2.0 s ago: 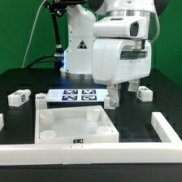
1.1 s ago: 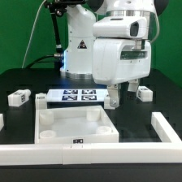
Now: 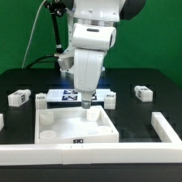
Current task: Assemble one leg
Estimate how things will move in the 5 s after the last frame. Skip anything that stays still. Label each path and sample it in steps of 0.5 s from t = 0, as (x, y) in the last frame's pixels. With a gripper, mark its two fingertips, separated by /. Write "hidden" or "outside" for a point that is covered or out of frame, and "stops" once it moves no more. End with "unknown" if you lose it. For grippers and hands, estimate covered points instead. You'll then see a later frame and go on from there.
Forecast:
white square tabletop: (74, 126) (74, 126) (74, 126) (74, 126) (74, 126) (74, 126) (74, 127) (86, 128) (102, 129) (111, 129) (121, 129)
gripper: (86, 106)/(89, 97) (82, 105)/(79, 95) (80, 106)/(76, 95) (75, 119)/(72, 108) (73, 118)/(72, 112) (73, 115)/(72, 114) (73, 115)/(72, 114) (83, 116)/(83, 115) (108, 118)/(108, 117) (121, 117)/(121, 116) (121, 119)/(120, 116)

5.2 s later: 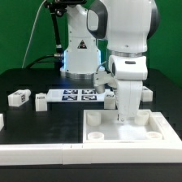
gripper: (122, 121)/(119, 114) (122, 124)/(119, 112) (124, 118)/(121, 107) (125, 95)/(124, 87) (122, 96)/(126, 88) (119, 94)/(137, 89) (123, 92)/(145, 89) (132, 87)/(151, 84) (129, 86)/(148, 83) (132, 89)/(151, 86) (135, 90)/(153, 88)

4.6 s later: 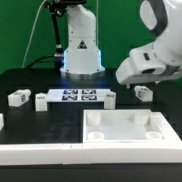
white table leg with tags: (144, 94) (144, 94) (144, 94) (142, 94) (141, 93) (140, 88) (142, 87) (144, 85) (145, 83) stops
gripper: (132, 87)/(151, 85) (134, 91)/(153, 88) (132, 94)/(150, 92) (137, 93)/(145, 92) (137, 93)/(145, 92) (135, 86)/(143, 85) (137, 85)/(145, 84) (138, 84)/(147, 82) (141, 83)/(151, 82) (136, 80)/(147, 79) (137, 82)/(149, 80)

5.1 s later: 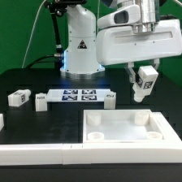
white table leg with tags: (145, 83) (154, 86) (151, 93) (152, 100) (158, 107) (159, 116) (158, 120) stops
gripper: (137, 82)/(149, 80) (145, 85)/(158, 83) (146, 93)/(159, 91) (144, 95)/(158, 93) (149, 106)/(162, 104) (149, 113)/(162, 111) (149, 118)/(162, 116) (144, 119)/(165, 115) (140, 118)/(170, 114) (143, 105)/(173, 101) (149, 105)/(178, 99)

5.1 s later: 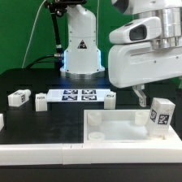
white table leg with tags: (160, 119) (160, 119) (159, 119) (159, 119) (156, 119) stops
gripper: (149, 104)/(179, 98) (149, 105)/(178, 100) (148, 119)/(179, 116) (139, 123)/(168, 119) (147, 122)/(159, 120) (147, 122)/(161, 121) (150, 121)/(164, 123) (153, 120)/(164, 124) (150, 119)/(168, 125) (144, 119)/(179, 121) (143, 118)/(174, 114)

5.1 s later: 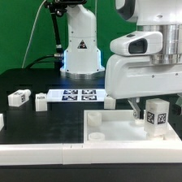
gripper: (142, 118)/(174, 115) (150, 118)/(164, 116) (149, 118)/(164, 118) (151, 117)/(165, 120) (155, 117)/(164, 121) (147, 115)/(173, 123) (143, 117)/(178, 120) (142, 118)/(175, 116) (148, 118)/(167, 116) (149, 118)/(165, 117) (148, 117)/(163, 119)

